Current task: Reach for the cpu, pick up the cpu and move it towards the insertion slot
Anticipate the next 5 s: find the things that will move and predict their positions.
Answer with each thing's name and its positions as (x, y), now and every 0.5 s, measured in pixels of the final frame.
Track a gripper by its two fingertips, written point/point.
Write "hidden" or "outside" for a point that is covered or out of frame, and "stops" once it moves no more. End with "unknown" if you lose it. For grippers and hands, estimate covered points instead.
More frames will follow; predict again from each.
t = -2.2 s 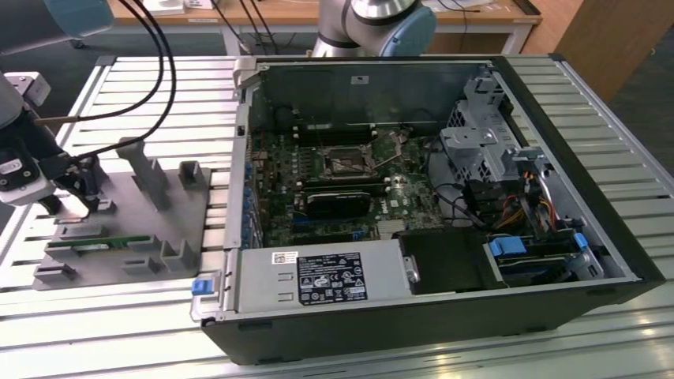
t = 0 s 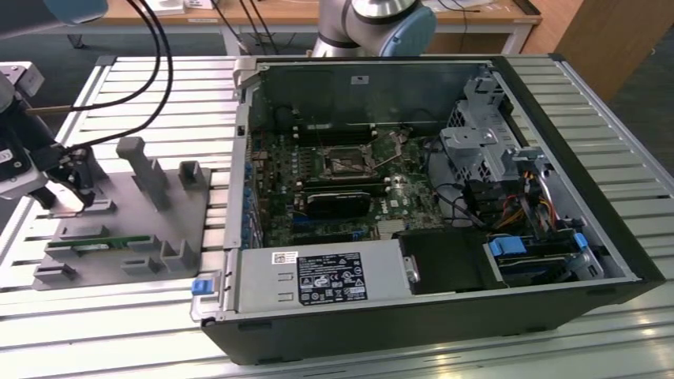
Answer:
silver square CPU: (65, 202) (64, 200) (62, 198) (61, 196) (58, 194) (56, 192) (54, 190) (52, 188) (50, 186) (48, 183) (46, 181)
black two-finger gripper: (48, 205)/(87, 201) (47, 203)/(86, 200) (45, 202)/(84, 198) (43, 200)/(83, 196) (40, 197)/(81, 194) (38, 195)/(79, 192) (36, 193)/(78, 190) (34, 191)/(76, 188) (32, 189)/(75, 186) (29, 187)/(73, 183) (27, 185)/(71, 181)

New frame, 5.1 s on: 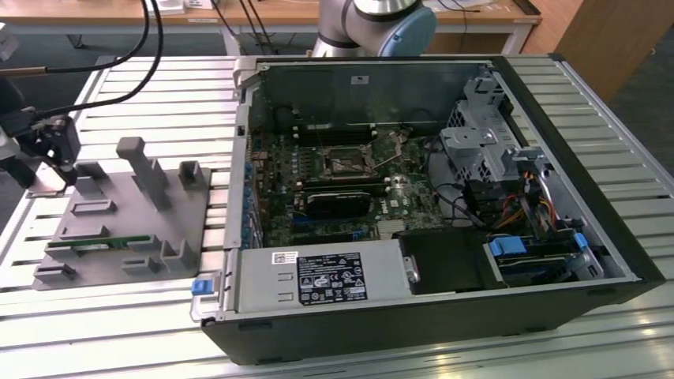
silver square CPU: (45, 181) (42, 178) (39, 174) (36, 171) (33, 168) (30, 165) (27, 162) (23, 159) (20, 156) (17, 153) (14, 149)
black two-finger gripper: (26, 184)/(71, 181) (23, 181)/(68, 178) (19, 177)/(64, 174) (16, 174)/(62, 171) (12, 171)/(59, 168) (9, 168)/(56, 164) (6, 165)/(54, 161) (3, 162)/(51, 158) (1, 159)/(48, 155) (0, 156)/(46, 151) (0, 152)/(43, 148)

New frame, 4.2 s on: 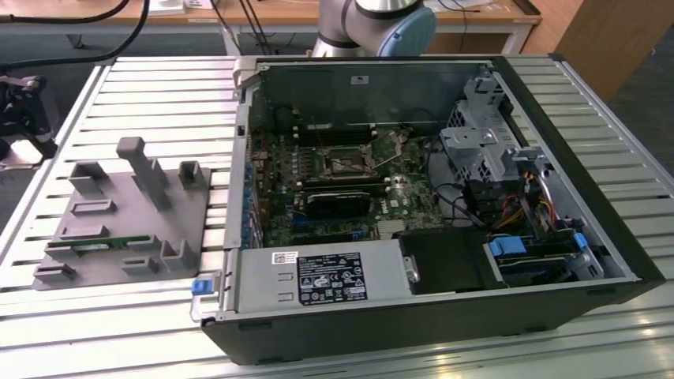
silver square CPU: (19, 155) (16, 151) (13, 147) (11, 144) (7, 140) (4, 135) (1, 131) (0, 127) (0, 124) hidden hidden
black two-finger gripper: (0, 158)/(47, 154) (0, 154)/(45, 150) (0, 150)/(42, 146) (0, 147)/(39, 143) (0, 143)/(36, 139) (0, 139)/(33, 134) (0, 135)/(30, 130) (0, 131)/(26, 126) (0, 126)/(22, 122) (0, 120)/(15, 116) (0, 115)/(7, 111)

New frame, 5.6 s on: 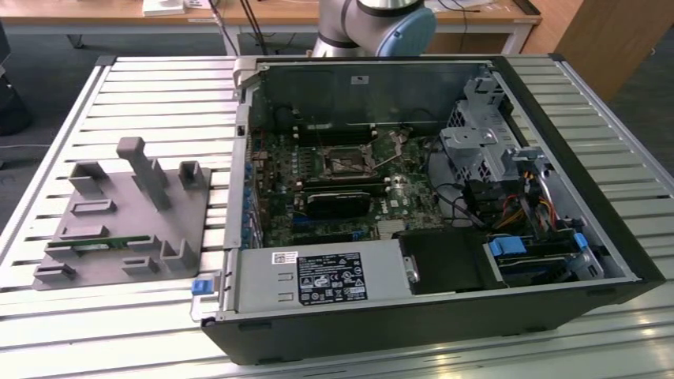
silver square CPU: hidden hidden (1, 101) (4, 99) (15, 99) (28, 99) (43, 98) (58, 98) (70, 98) (81, 97) (91, 97)
black two-finger gripper: outside outside (0, 101)/(18, 97) (0, 99)/(32, 95) (1, 99)/(46, 95) (4, 99)/(60, 95) (20, 99)/(75, 95) (35, 99)/(90, 96) (47, 99)/(101, 96) (58, 98)/(111, 96) (69, 98)/(121, 96)

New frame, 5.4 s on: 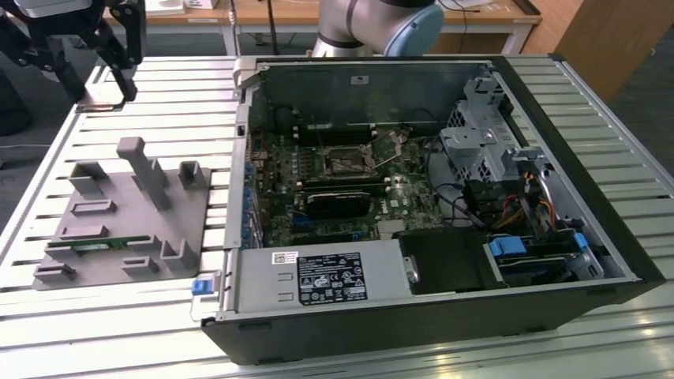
silver square CPU: (100, 97) (111, 96) (124, 96) (135, 96) (145, 96) (154, 95) (164, 95) (174, 94) (184, 94) (195, 94) (205, 93)
black two-finger gripper: (78, 98)/(130, 96) (89, 98)/(140, 96) (102, 98)/(152, 96) (113, 98)/(162, 96) (123, 98)/(171, 96) (132, 98)/(181, 96) (142, 98)/(191, 96) (152, 97)/(200, 95) (161, 97)/(210, 95) (172, 97)/(220, 94) (182, 96)/(230, 94)

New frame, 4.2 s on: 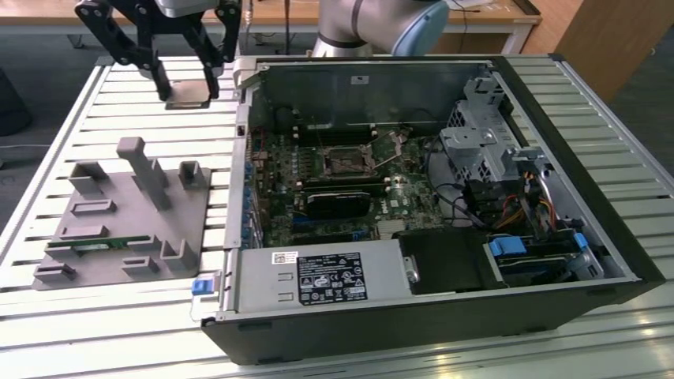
silver square CPU: (189, 94) (199, 93) (210, 93) (220, 93) (231, 93) (237, 89) (244, 85) (251, 81) (261, 77) (273, 76) (285, 74)
black two-finger gripper: (165, 97)/(214, 95) (176, 96)/(224, 94) (186, 96)/(234, 94) (197, 95)/(245, 93) (207, 95)/(255, 93) (214, 91)/(261, 89) (221, 87)/(267, 85) (228, 84)/(273, 81) (239, 80)/(283, 79) (251, 79)/(296, 77) (263, 78)/(307, 75)

